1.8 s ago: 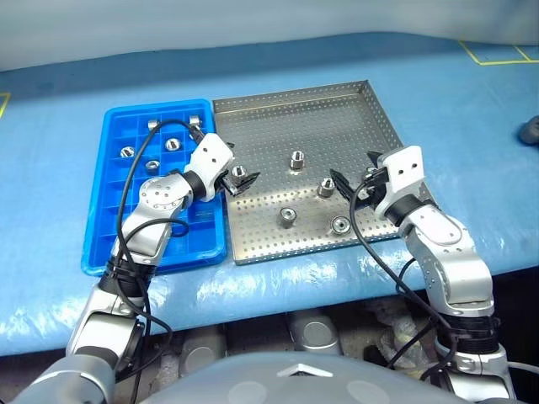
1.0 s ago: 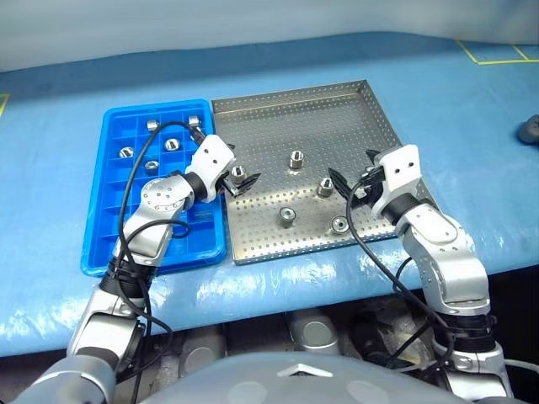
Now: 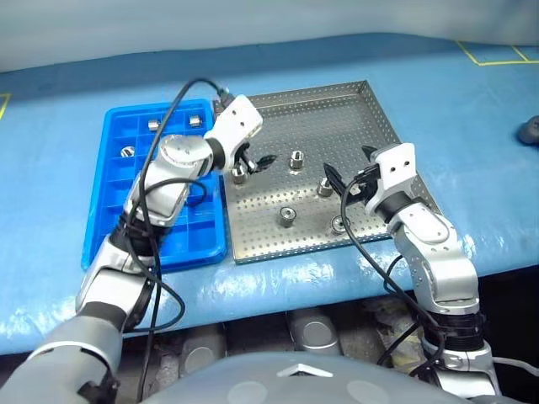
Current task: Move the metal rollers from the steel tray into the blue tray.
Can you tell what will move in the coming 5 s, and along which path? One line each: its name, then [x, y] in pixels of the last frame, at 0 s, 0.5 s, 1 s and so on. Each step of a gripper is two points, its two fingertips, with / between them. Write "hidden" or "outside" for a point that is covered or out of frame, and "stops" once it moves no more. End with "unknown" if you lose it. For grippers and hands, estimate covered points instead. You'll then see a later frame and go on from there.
metal roller: [238, 173] [227, 176] [216, 178] [216, 178] [216, 178] [214, 178] [212, 179] [211, 180] [210, 180] [208, 180] [204, 181]
metal roller: [287, 217] [278, 216] [269, 215] [269, 215] [269, 215] [269, 215] [269, 215] [269, 215] [268, 215] [267, 215] [263, 215]
metal roller: [296, 160] [285, 159] [273, 157] [273, 157] [273, 157] [273, 157] [273, 157] [273, 157] [272, 157] [270, 157] [265, 157]
metal roller: [326, 187] [315, 184] [304, 182] [304, 182] [304, 182] [304, 182] [304, 182] [304, 182] [303, 182] [301, 181] [297, 180]
metal roller: [339, 226] [331, 222] [322, 218] [322, 218] [322, 218] [322, 218] [322, 218] [322, 218] [321, 218] [319, 217] [315, 217]
metal roller: [370, 175] [358, 170] [346, 166] [346, 166] [346, 166] [346, 166] [346, 166] [346, 166] [345, 165] [343, 164] [338, 163]
left gripper: [252, 141]/[277, 157] [239, 147]/[261, 165] [227, 153]/[244, 174] [217, 165]/[229, 185] [214, 167]/[224, 185] [214, 168]/[223, 183] [214, 162]/[221, 173] [210, 156]/[219, 174] [208, 159]/[218, 182] [203, 161]/[213, 183] [198, 166]/[207, 188]
right gripper: [324, 163]/[362, 146] [317, 164]/[355, 149] [310, 165]/[349, 151] [310, 163]/[349, 149] [311, 159]/[350, 147] [312, 157]/[352, 146] [312, 156]/[352, 146] [310, 155]/[350, 144] [309, 154]/[348, 143] stops

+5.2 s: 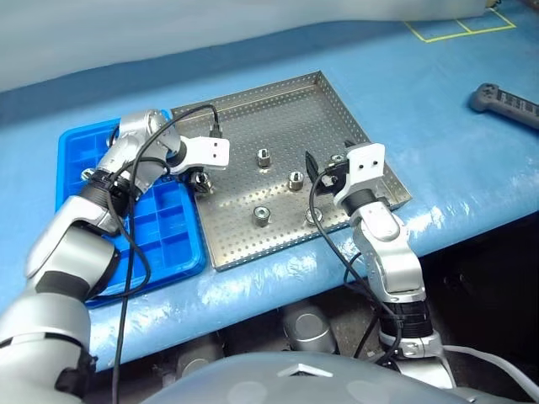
metal roller: [201, 181] [200, 183] [184, 157] [160, 178] [131, 178] [137, 185] [127, 193] [104, 208] [101, 213] [110, 204] [146, 184]
metal roller: [261, 215] [261, 215] [265, 215] [294, 217] [296, 217] [299, 218] [292, 219] [274, 216] [265, 203] [221, 175] [136, 217]
metal roller: [263, 157] [263, 157] [268, 157] [307, 162] [308, 162] [311, 163] [304, 162] [281, 159] [278, 158] [288, 160] [320, 165]
metal roller: [295, 180] [295, 180] [299, 181] hidden hidden hidden [329, 191] [312, 184] [309, 183] [311, 184] hidden
metal roller: [312, 216] [312, 216] [317, 218] [344, 231] [346, 232] [349, 234] [344, 230] [327, 221] [325, 220] [327, 221] hidden
metal roller: [336, 162] [336, 162] hidden [382, 180] [384, 182] [387, 183] [381, 180] [355, 170] [352, 168] [363, 173] [400, 190]
left gripper: [197, 169]/[205, 190] [202, 173]/[205, 191] [190, 147]/[200, 161] [159, 169]/[174, 180] [130, 170]/[147, 178] [146, 175]/[170, 185] [262, 177]/[277, 200] [277, 203]/[288, 225] [266, 194]/[278, 210] [222, 165]/[238, 181] [134, 206]/[157, 216]
right gripper: [306, 151]/[345, 141] [309, 149]/[349, 140] [293, 170]/[329, 154] [280, 173]/[313, 151] [281, 180]/[316, 160] [285, 180]/[320, 161] [310, 180]/[346, 163] [338, 184]/[375, 176] [333, 182]/[369, 174] [307, 184]/[341, 170] [282, 185]/[315, 165]

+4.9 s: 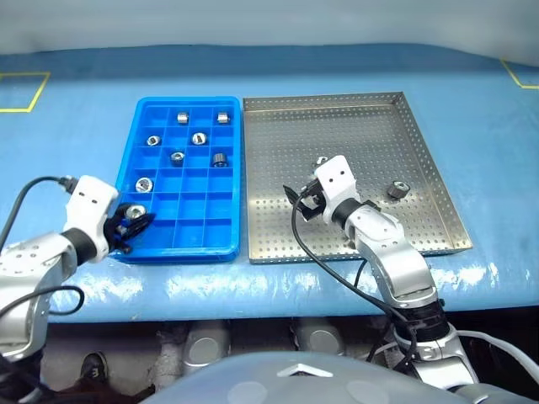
metal roller: [144, 185] [153, 178] [137, 187] [120, 196] [102, 207] [99, 209] [97, 210] hidden hidden hidden hidden
metal roller: [135, 214] [141, 229] [127, 239] [113, 250] [99, 263] [97, 265] [95, 267] hidden [136, 235] hidden hidden
metal roller: [320, 165] hidden hidden hidden [289, 170] [252, 144] [215, 118] [175, 157] [164, 197] [160, 211] hidden
metal roller: hidden hidden hidden hidden [314, 186] [312, 186] [310, 187] hidden hidden [346, 199] [347, 197]
metal roller: hidden hidden hidden hidden [328, 222] [326, 221] [325, 221] [339, 228] [355, 237] stops
metal roller: [398, 189] [405, 194] [389, 186] [373, 178] [356, 169] [353, 168] [349, 168] [369, 176] [393, 186] stops
left gripper: [134, 204]/[155, 215] [135, 215]/[164, 221] [192, 195]/[217, 202] [249, 175]/[271, 183] [293, 160]/[311, 167] [257, 134]/[274, 141] [220, 109]/[237, 115] [176, 141]/[197, 148] [163, 170]/[188, 177] [185, 154]/[211, 162] [189, 147]/[215, 157]
right gripper: [283, 185]/[316, 165] [280, 186]/[312, 166] [305, 179]/[339, 166] [330, 172]/[366, 166] [350, 167]/[389, 167] [338, 169]/[375, 166] [325, 171]/[362, 165] [310, 175]/[347, 166] [299, 176]/[336, 166] [322, 188]/[358, 180] [337, 193]/[358, 189]

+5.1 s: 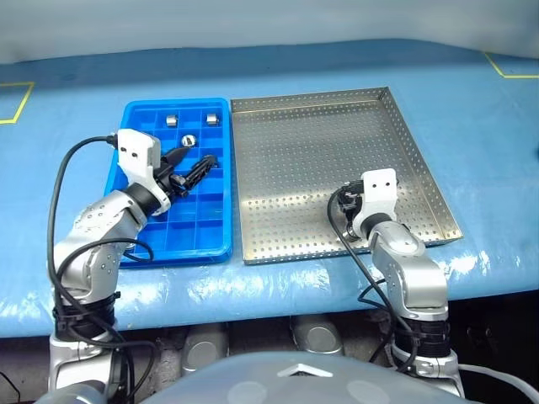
metal roller: hidden hidden [145, 182] [150, 179] [147, 182] [132, 188] [135, 188] hidden [152, 177] hidden hidden
metal roller: [347, 197] [272, 182] [204, 168] [197, 180] [195, 178] hidden hidden hidden [200, 175] [196, 177] [188, 180]
metal roller: [352, 233] [357, 235] [361, 237] [364, 240] hidden [348, 231] [343, 222] [298, 191] [198, 215] [184, 229] [186, 236]
metal roller: [390, 183] [394, 186] [398, 189] [403, 194] [403, 194] [383, 182] [385, 184] [384, 184] [402, 195] hidden hidden
left gripper: [189, 147]/[215, 157] [150, 143]/[178, 148] [120, 141]/[149, 143] [123, 144]/[152, 147] [208, 151]/[231, 163] [229, 154]/[252, 168] [221, 149]/[244, 162] [182, 134]/[208, 144] [106, 121]/[139, 125] [125, 123]/[156, 128] [169, 127]/[196, 134]
right gripper: [339, 194]/[357, 190] [265, 185]/[280, 175] [196, 174]/[212, 160] [191, 173]/[211, 152] [295, 207]/[317, 187] [333, 223]/[357, 213] [333, 219]/[352, 212] [286, 192]/[306, 182] [184, 220]/[204, 206] [239, 210]/[263, 195] [362, 178]/[396, 172]

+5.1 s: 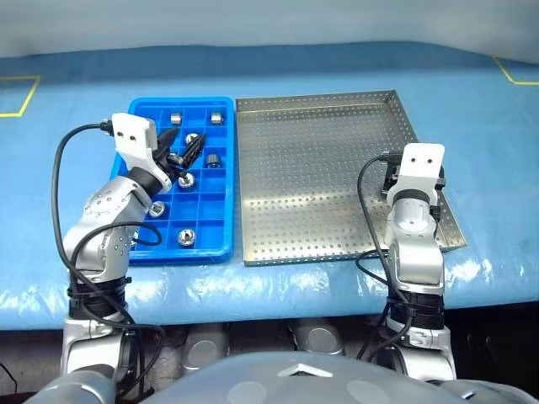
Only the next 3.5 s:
metal roller: [156, 209] [154, 209] [154, 209] [154, 210] [163, 206] [167, 206] hidden hidden
metal roller: hidden [389, 185] [369, 177] [288, 155] [219, 193] [220, 204] hidden hidden
left gripper: [178, 128]/[204, 135] [179, 129]/[205, 136] [181, 133]/[206, 142] [181, 135]/[206, 149] [172, 135]/[196, 148] [212, 142]/[235, 157] [254, 157]/[274, 177] [249, 157]/[269, 178]
right gripper: [387, 172]/[423, 167] [380, 184]/[400, 179] [358, 178]/[378, 172] [275, 155]/[298, 149] [212, 190]/[233, 175] [248, 169]/[276, 153] [330, 177]/[366, 162] [319, 178]/[355, 158]

